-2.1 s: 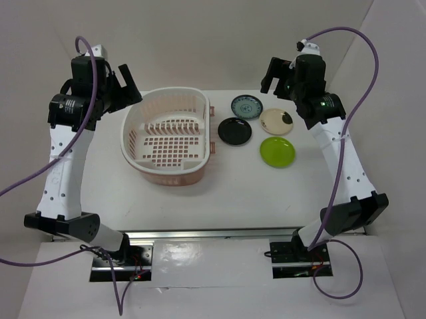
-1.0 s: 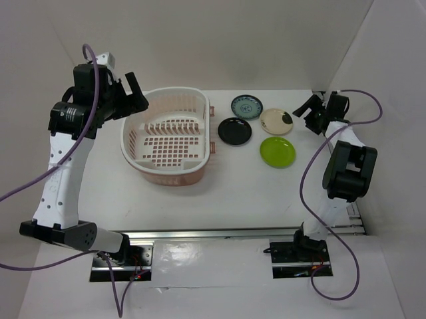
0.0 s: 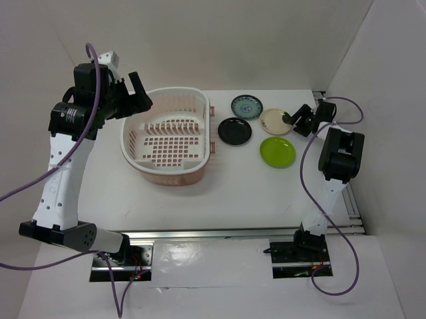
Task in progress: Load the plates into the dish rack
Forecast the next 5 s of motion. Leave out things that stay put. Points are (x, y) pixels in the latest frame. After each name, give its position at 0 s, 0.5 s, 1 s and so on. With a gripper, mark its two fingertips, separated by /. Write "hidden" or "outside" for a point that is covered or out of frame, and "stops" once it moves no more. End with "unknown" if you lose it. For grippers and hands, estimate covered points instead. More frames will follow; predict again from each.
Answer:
cream plate with dark patch: (276, 122) (276, 122) (276, 120) (277, 102) (242, 87) (204, 105) (197, 106) (193, 105) (188, 104) hidden hidden
robot's left gripper: (127, 108)/(151, 102) (128, 108)/(152, 102) (129, 108)/(153, 102) (130, 108)/(155, 102) (149, 100)/(171, 96) (164, 102)/(183, 101) (171, 102)/(181, 102) (178, 103)/(179, 103) (158, 96)/(159, 96) (131, 97)/(133, 97) (136, 93)/(138, 93)
robot's right gripper: (286, 122)/(294, 130) (288, 125)/(290, 127) (290, 126)/(290, 126) (304, 108)/(304, 108) (258, 83)/(258, 83) (222, 95)/(222, 95) (213, 97)/(213, 97) (209, 96)/(209, 96) (208, 94)/(222, 92) (222, 104)/(240, 105) (222, 106)/(239, 106)

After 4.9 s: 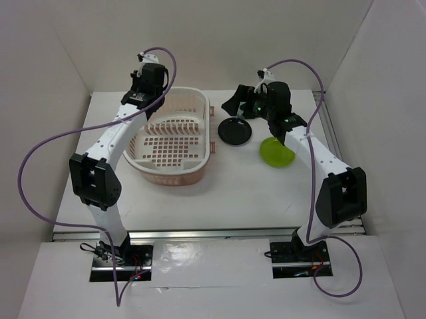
robot's left gripper: (134, 92)/(135, 92) (139, 103)/(140, 103) (137, 107)/(138, 107) (139, 108)/(140, 108) (142, 114)/(143, 114) (144, 116)/(145, 116) (141, 117)/(149, 118) (136, 111)/(157, 112) (140, 94)/(164, 93) (151, 101)/(173, 99) (151, 101)/(173, 100)
robot's right gripper: (223, 106)/(240, 107) (219, 107)/(235, 108) (218, 105)/(234, 106) (217, 105)/(233, 106) (215, 105)/(231, 106) (215, 105)/(231, 106) (214, 104)/(230, 104) (217, 104)/(233, 105) (265, 108)/(278, 115) (257, 109)/(268, 116) (256, 110)/(263, 114)

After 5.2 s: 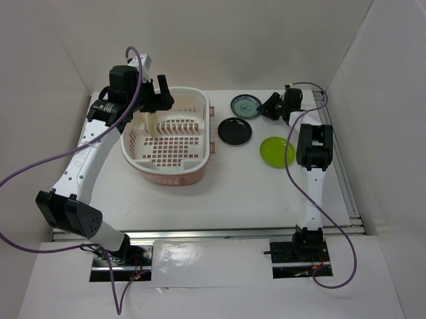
blue patterned plate: (246, 106) (246, 106) (246, 106) (257, 113) (237, 106) (217, 100) (212, 110) (203, 105) (190, 96) hidden hidden
robot's left gripper: (150, 101)/(173, 100) (150, 102)/(173, 101) (149, 104)/(172, 103) (151, 106)/(173, 105) (158, 107)/(179, 106) (179, 97)/(198, 98) (187, 97)/(199, 98) (194, 101)/(195, 101) (174, 85)/(175, 85) (158, 85)/(159, 86) (155, 92)/(156, 92)
robot's right gripper: (257, 110)/(262, 114) (258, 113)/(260, 114) (258, 114)/(258, 114) (272, 121)/(272, 122) (277, 97)/(277, 97) (235, 96)/(236, 96) (230, 106)/(230, 106) (224, 106)/(225, 106) (221, 105)/(234, 107) (223, 111)/(236, 113) (217, 114)/(231, 115)

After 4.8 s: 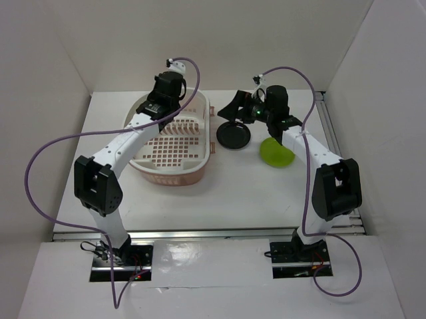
robot's left gripper: (155, 92)/(156, 92) (154, 97)/(155, 97) (150, 100)/(151, 100) (153, 105)/(154, 105) (154, 108)/(155, 108) (157, 111)/(158, 111) (153, 109)/(163, 112) (150, 98)/(172, 102) (161, 85)/(186, 90) (170, 98)/(193, 104) (168, 99)/(191, 105)
robot's right gripper: (218, 113)/(232, 115) (217, 114)/(230, 116) (216, 114)/(229, 116) (216, 115)/(229, 116) (215, 115)/(228, 117) (215, 117)/(227, 119) (214, 117)/(227, 119) (222, 112)/(236, 115) (246, 115)/(258, 118) (244, 123)/(254, 126) (244, 134)/(247, 134)

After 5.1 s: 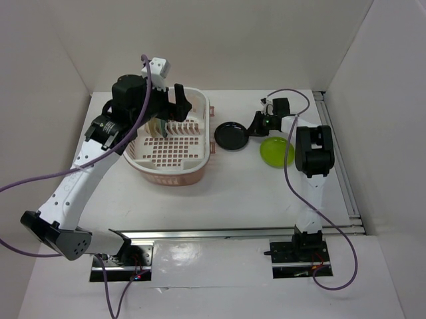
black plate: (232, 136) (235, 134) (230, 107) (226, 90) (216, 93) (200, 89) hidden (176, 106) (177, 112) (177, 117) (178, 119)
robot's left gripper: (168, 99)/(191, 105) (168, 102)/(191, 107) (183, 102)/(204, 106) (198, 94)/(215, 97) (207, 93)/(207, 93) (182, 89)/(182, 89) (174, 88)/(174, 88) (166, 101)/(166, 101) (170, 108)/(170, 108) (169, 114)/(169, 114) (171, 116)/(171, 116)
robot's right gripper: (245, 135)/(246, 135) (250, 132)/(250, 132) (269, 81)/(269, 81) (243, 87)/(243, 87) (233, 90)/(243, 90) (236, 89)/(250, 91) (236, 91)/(250, 94) stops

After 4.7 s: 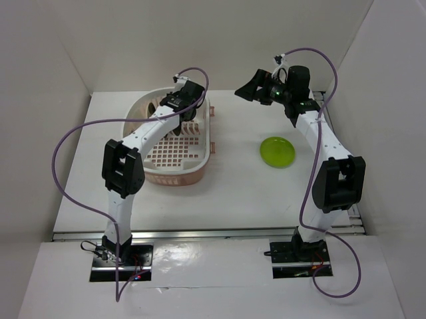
lime green plate: (278, 152) (278, 152) (278, 152) (278, 152) (278, 152) (277, 152) (276, 149) (270, 141) (251, 121) (235, 118) (225, 113)
robot's left gripper: (170, 115)/(170, 115) (171, 117)/(172, 117) (169, 117)/(179, 118) (165, 108)/(186, 109) (171, 92)/(195, 94) (198, 112)/(216, 116) (196, 109)/(214, 114) (199, 109)/(217, 114) (211, 106)/(229, 110) (211, 106)/(228, 109) (219, 108)/(219, 108)
robot's right gripper: (235, 92)/(249, 95) (235, 92)/(249, 96) (235, 94)/(248, 97) (239, 96)/(254, 101) (280, 139)/(297, 151) (283, 158)/(296, 173) (286, 151)/(292, 158) (290, 155)/(290, 155) (264, 122)/(264, 122) (250, 120)/(250, 120) (239, 113)/(247, 118)

